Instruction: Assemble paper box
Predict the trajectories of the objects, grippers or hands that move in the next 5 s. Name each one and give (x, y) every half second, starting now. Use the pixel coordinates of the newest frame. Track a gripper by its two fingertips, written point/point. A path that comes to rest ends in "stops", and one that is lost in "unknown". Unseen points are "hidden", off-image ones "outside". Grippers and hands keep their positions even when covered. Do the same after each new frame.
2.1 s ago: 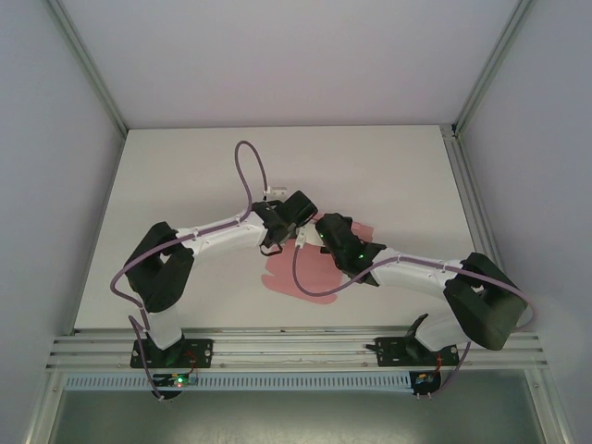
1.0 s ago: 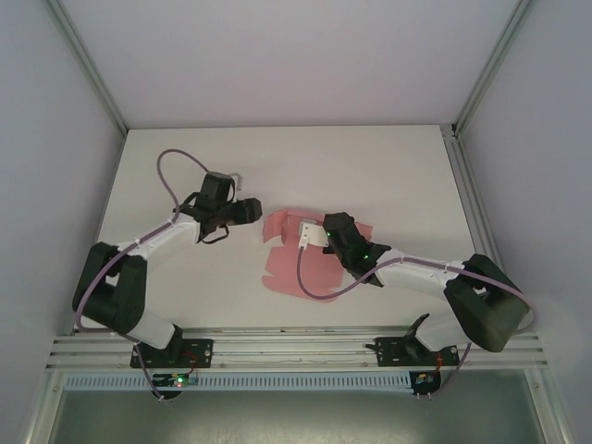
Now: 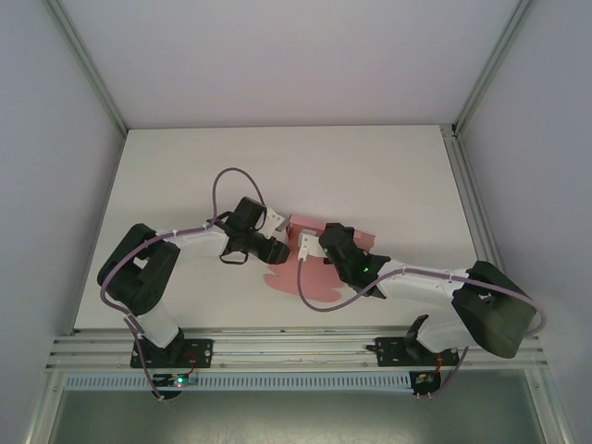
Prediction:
pink paper box blank: (314, 258) (316, 265) (316, 252) (314, 235) (313, 234) (315, 233) (313, 234) (312, 228) (312, 225) stops
robot's left gripper: (280, 248)/(290, 254) (278, 242)/(288, 250) (241, 222)/(259, 228) (239, 205)/(254, 206) (272, 208)/(280, 212) (278, 213)/(287, 218) (282, 221)/(290, 227) (282, 212)/(292, 217) (281, 206)/(291, 211) (284, 198)/(292, 203) (287, 192)/(297, 198)
robot's right gripper: (327, 227)/(327, 227) (333, 233)/(333, 232) (331, 234)/(331, 234) (325, 202)/(325, 201) (320, 200)/(320, 200) (323, 200)/(323, 199) (322, 202)/(322, 202) (320, 201)/(320, 201) (321, 196)/(321, 196) (327, 195)/(327, 194) (328, 194)/(328, 194)

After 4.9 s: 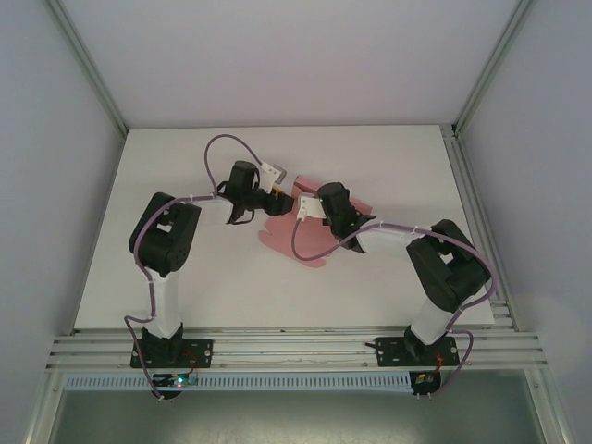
pink paper box blank: (313, 220) (306, 234) (300, 248) (299, 256) (307, 254) (309, 258) (312, 257) (312, 256) (310, 252) (308, 248) (309, 246)
robot's left gripper: (285, 192)/(296, 199) (294, 189)/(303, 195) (286, 201)/(295, 207) (271, 226)/(281, 233) (266, 233)/(276, 240) (267, 231)/(277, 239) (278, 233)/(289, 241) (285, 229)/(298, 239) (293, 226)/(298, 229) (295, 219)/(298, 221) (292, 217)/(295, 217)
robot's right gripper: (328, 195)/(328, 194) (331, 195)/(331, 194) (326, 205)/(326, 204) (320, 226)/(320, 225) (316, 220)/(316, 219) (319, 224)/(319, 223) (321, 226)/(321, 225) (325, 228)/(325, 227) stops

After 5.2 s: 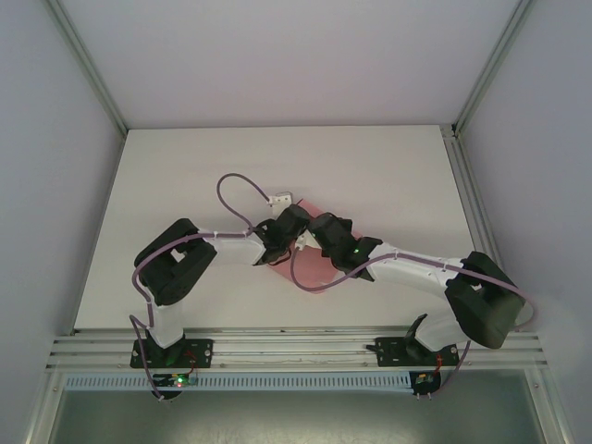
pink paper box blank: (310, 246) (323, 235) (318, 231) (317, 228) (314, 231) (313, 229) (316, 220) (313, 221) (316, 213) (319, 206) (320, 203)
robot's left gripper: (292, 216)/(294, 216) (296, 215)/(298, 215) (300, 210)/(301, 210) (294, 197)/(295, 197) (291, 200)/(292, 200) (294, 205)/(295, 205) (291, 201)/(292, 201) (286, 205)/(287, 205) (283, 206)/(284, 206) (285, 203)/(285, 203) (290, 193)/(291, 193)
robot's right gripper: (328, 227)/(328, 226) (325, 225)/(328, 217) (322, 216)/(351, 185) (358, 191)/(396, 172) (349, 211)/(382, 193) (333, 199)/(364, 180) (348, 168)/(384, 142) (336, 198)/(350, 177) (336, 179)/(337, 177) (322, 171)/(326, 169) (326, 168)/(346, 161)

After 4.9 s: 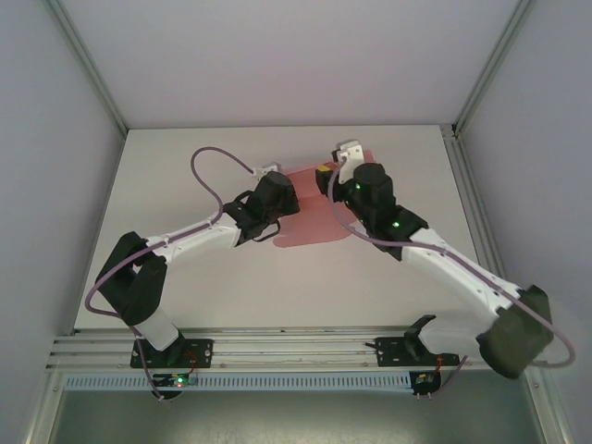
pink paper box blank: (322, 201) (314, 210) (319, 211) (323, 212) (320, 209) (314, 205) (313, 205) (314, 209) (310, 204) (312, 203) (303, 215)
robot's left gripper: (291, 193)/(292, 193) (288, 195)/(289, 195) (299, 192)/(300, 192) (308, 195)/(308, 195) (303, 190)/(304, 190) (287, 185)/(288, 185) (288, 184)/(288, 184) (290, 187)/(290, 187) (287, 186)/(287, 186) (285, 188)/(286, 188) (279, 193)/(280, 193)
robot's right gripper: (320, 166)/(336, 160) (370, 179)/(403, 171) (352, 189)/(388, 177) (345, 189)/(380, 180) (359, 191)/(397, 183) (376, 206)/(404, 206) (355, 203)/(377, 198) (344, 197)/(370, 191) (337, 188)/(367, 183) (352, 193)/(389, 186) (399, 183)/(438, 182)

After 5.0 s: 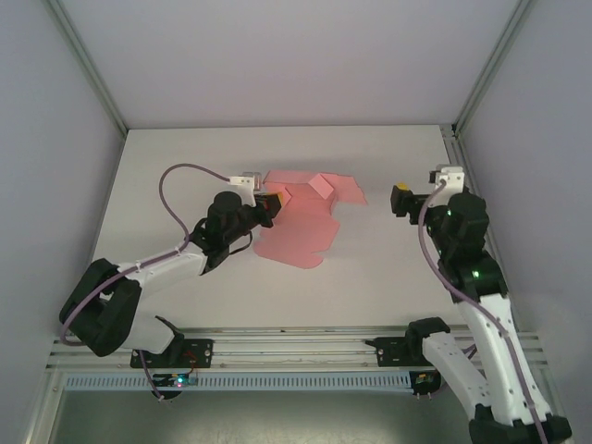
pink paper box blank: (303, 215) (298, 215) (292, 215) (285, 216) (281, 213) (282, 211) (286, 209) (289, 208) (290, 204) (294, 201) (301, 200)
robot's left gripper: (279, 193)/(280, 193) (282, 194)/(282, 194) (274, 195)/(275, 195) (266, 196)/(266, 196) (265, 194)/(265, 194) (262, 197)/(262, 196) (263, 194)/(264, 194) (264, 192)/(264, 192) (260, 191)/(261, 190) (267, 195)/(268, 195) (269, 197)/(269, 197)
robot's right gripper: (400, 183)/(439, 182) (350, 193)/(372, 181) (325, 197)/(351, 186) (343, 199)/(371, 189) (308, 213)/(331, 199) (305, 201)/(328, 189) (321, 201)/(343, 189) (326, 203)/(345, 189) (319, 184)/(323, 182) (328, 171)/(329, 171) (333, 166)/(337, 165)

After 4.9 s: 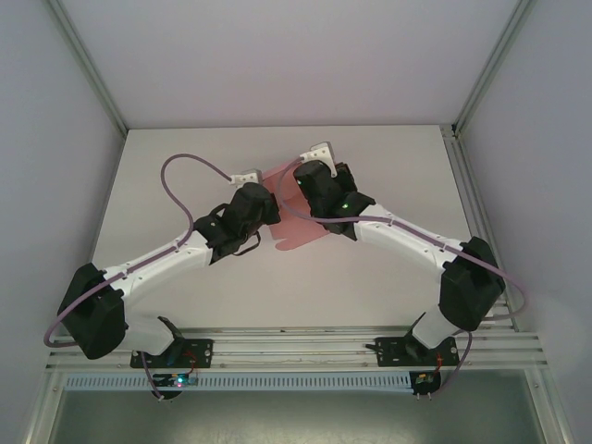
pink paper box blank: (302, 200) (300, 201) (304, 205) (298, 212) (300, 210) (309, 205) (320, 196) (323, 190) (322, 188) (326, 192) (328, 191)
robot's left gripper: (271, 198)/(271, 198) (267, 193)/(268, 193) (276, 193)/(277, 193) (278, 195)/(279, 195) (277, 196)/(277, 195) (279, 199)/(280, 199) (284, 191)/(284, 191) (293, 187)/(294, 187) (290, 191)/(291, 191) (293, 191)/(293, 191) (297, 192)/(297, 191)
robot's right gripper: (337, 165)/(338, 165) (332, 183)/(356, 170) (360, 172)/(377, 167) (328, 195)/(337, 187) (318, 198)/(328, 187) (323, 185)/(329, 181) (334, 167)/(335, 166) (345, 151)/(345, 151) (335, 161)/(347, 155) (343, 165)/(348, 162) (349, 157)/(351, 156)

